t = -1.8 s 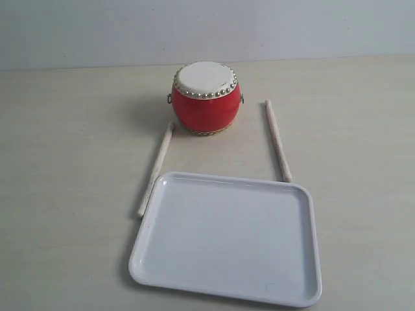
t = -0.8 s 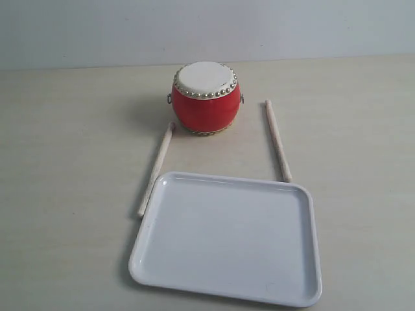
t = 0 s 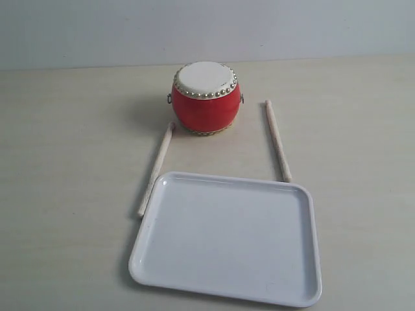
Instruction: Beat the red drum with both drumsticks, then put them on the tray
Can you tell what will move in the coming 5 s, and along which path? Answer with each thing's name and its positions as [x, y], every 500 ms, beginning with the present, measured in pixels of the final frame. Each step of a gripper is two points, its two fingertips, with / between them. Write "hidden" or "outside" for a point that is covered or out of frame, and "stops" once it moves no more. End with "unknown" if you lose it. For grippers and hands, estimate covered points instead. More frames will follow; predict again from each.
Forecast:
robot's left gripper: outside outside outside outside outside [18, 123]/[18, 123] [107, 136]/[107, 136] [142, 150]/[142, 150] [135, 160]/[160, 159] [141, 167]/[164, 167] [144, 166]/[167, 166]

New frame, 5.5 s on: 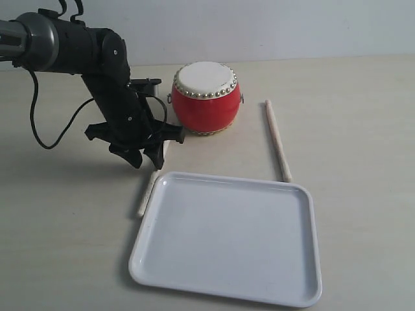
wooden drumstick: [156, 169] [153, 169] [150, 170] [147, 170] [149, 166] [139, 130] [123, 110] [108, 102] [98, 110] [92, 117] [92, 117]
robot's left gripper: [141, 165]/[164, 166] [143, 165]/[166, 166] [141, 172]/[164, 173] [142, 173]/[164, 174] [147, 174]/[157, 175] [137, 133]/[147, 134] [113, 105]/[124, 107] [103, 108]/[115, 109] [94, 113]/[106, 115] [88, 119]/[100, 121] [87, 119]/[100, 121]
robot's right gripper: outside outside outside outside outside outside outside [353, 154]/[353, 154] [345, 158]/[346, 158] [326, 124]/[326, 124] [297, 117]/[297, 117]

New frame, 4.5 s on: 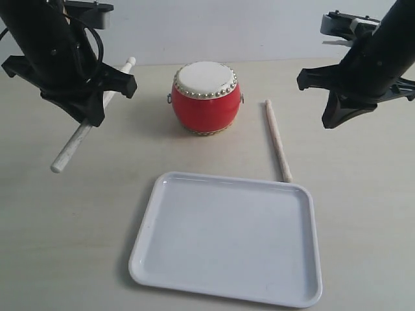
wooden drumstick: [92, 117] [92, 117] [93, 115] [95, 112] [95, 112] [96, 113] [105, 117] [122, 117] [127, 112] [127, 114] [133, 108]
wooden drumstick: [278, 141] [278, 141] [278, 141] [278, 141] [282, 132] [293, 108] [290, 88] [272, 86] [267, 82] [263, 112] [261, 107]
robot's left gripper: [88, 119]/[100, 121] [87, 119]/[100, 121] [88, 119]/[100, 120] [90, 116]/[103, 117] [90, 116]/[103, 117] [90, 116]/[103, 118] [99, 131]/[108, 136] [119, 105]/[128, 110] [122, 117]/[131, 121] [123, 117]/[131, 121] [129, 113]/[137, 117]
robot's right gripper: [326, 124]/[326, 124] [297, 117]/[297, 117] [277, 154]/[298, 152] [270, 151]/[292, 150] [272, 159]/[292, 158] [287, 155]/[296, 155] [302, 97]/[311, 92] [286, 110]/[294, 105] [282, 93]/[291, 88] [276, 131]/[283, 127] [274, 133]/[282, 128]

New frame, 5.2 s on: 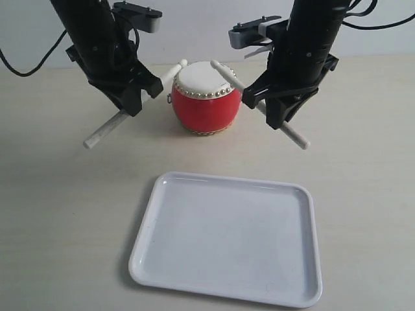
wooden drumstick: [135, 105] [148, 86] [161, 111] [165, 118] [163, 127] [144, 66] [140, 47] [167, 85] [165, 83] [150, 26] [150, 36]
wooden drumstick: [260, 105] [261, 125] [253, 125] [261, 68] [259, 52] [247, 114] [242, 100] [258, 32] [244, 79] [241, 135] [244, 63]
robot's left gripper: [129, 108]/[137, 112] [141, 92]/[150, 96] [155, 126]/[163, 129] [159, 133]/[167, 136] [159, 141]/[167, 144] [140, 61]/[150, 64] [134, 41]/[144, 44] [165, 125]/[173, 126] [159, 98]/[167, 100] [145, 24]/[156, 25] [146, 33]/[157, 34]
robot's right gripper: [272, 126]/[280, 122] [268, 152]/[277, 149] [260, 143]/[268, 140] [270, 60]/[280, 57] [253, 69]/[263, 67] [253, 153]/[261, 150] [246, 140]/[254, 137] [260, 25]/[271, 22] [247, 103]/[256, 101] [245, 164]/[253, 161] [244, 92]/[253, 89]

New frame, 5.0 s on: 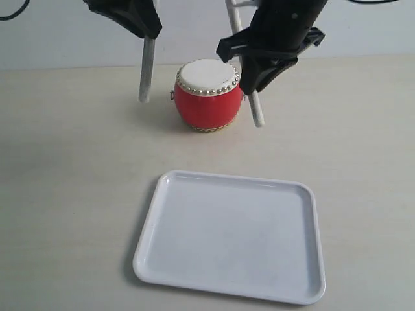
wooden drumstick: [150, 36] [159, 107] [125, 101] [95, 113] [78, 120] stops
wooden drumstick: [244, 63] [273, 85] [280, 140] [256, 165] [243, 186] [243, 192] [237, 187] [234, 185] stops
robot's left gripper: [146, 33]/[157, 34] [164, 142]/[175, 142] [108, 107]/[119, 107] [74, 125]/[85, 127] [71, 141]/[83, 143] stops
robot's right gripper: [244, 92]/[253, 89] [278, 131]/[288, 129] [297, 175]/[303, 169] [279, 194]/[280, 183] [280, 203]/[280, 192] [277, 207]/[277, 197] [272, 197]/[272, 187] stops

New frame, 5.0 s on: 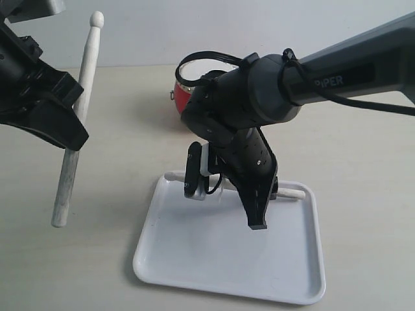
wooden drumstick: [78, 120] [78, 120] [85, 96] [84, 103] [82, 111] [81, 116] [82, 115] [83, 115] [83, 116] [84, 116] [108, 114]
wooden drumstick: [235, 185] [233, 198] [234, 208] stops
robot's left gripper: [71, 141]/[83, 143] [71, 141]/[83, 143] [81, 121]/[92, 122] [84, 150]/[90, 145] [83, 136]/[90, 129] [92, 135]/[98, 126] [92, 134]/[98, 126] [92, 135]/[98, 126] [93, 135]/[98, 126] [88, 142]/[104, 119] [76, 163]/[107, 121]
robot's right gripper: [270, 197]/[270, 187] [270, 202]/[269, 183] [265, 205]/[271, 185] [157, 230]/[173, 214] [97, 195]/[139, 173] [89, 166]/[133, 149] [95, 173]/[132, 159] [94, 173]/[123, 163] [100, 170]/[113, 166] [100, 170]/[113, 166] [114, 166]/[126, 162]

